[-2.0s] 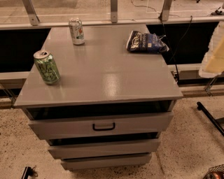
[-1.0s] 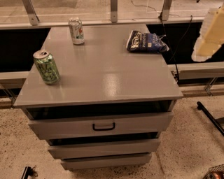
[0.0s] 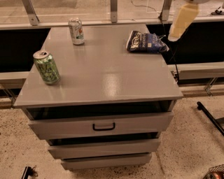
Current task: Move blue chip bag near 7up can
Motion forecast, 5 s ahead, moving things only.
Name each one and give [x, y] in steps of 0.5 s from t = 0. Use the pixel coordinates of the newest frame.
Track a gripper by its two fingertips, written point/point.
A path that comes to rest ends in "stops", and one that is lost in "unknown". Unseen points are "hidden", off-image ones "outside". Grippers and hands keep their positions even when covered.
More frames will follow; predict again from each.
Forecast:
robot gripper with yellow fingers: [172, 40]/[171, 36] [166, 43]/[165, 37] [159, 46]/[160, 38] [156, 47]/[156, 38] [152, 48]/[153, 38] [149, 50]/[150, 39] [146, 51]/[147, 40] [141, 53]/[142, 41] [138, 52]/[140, 41] [139, 50]/[141, 42] [140, 46]/[141, 41]

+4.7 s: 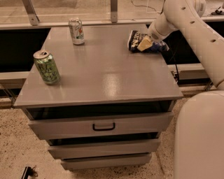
blue chip bag: [147, 43] [148, 40] [142, 33] [134, 26] [123, 23] [112, 25] [106, 27] [103, 30] [99, 37] [94, 42] [92, 44]
robot gripper with yellow fingers: [139, 49]/[141, 43] [141, 44]/[141, 40] [136, 37]/[137, 33] [128, 29]/[129, 26] [118, 27]/[119, 24] [108, 29]/[109, 26] [103, 31]/[103, 27] [100, 33]/[100, 29] [99, 38]/[100, 28] [98, 41]/[99, 31] [97, 41]/[99, 31]

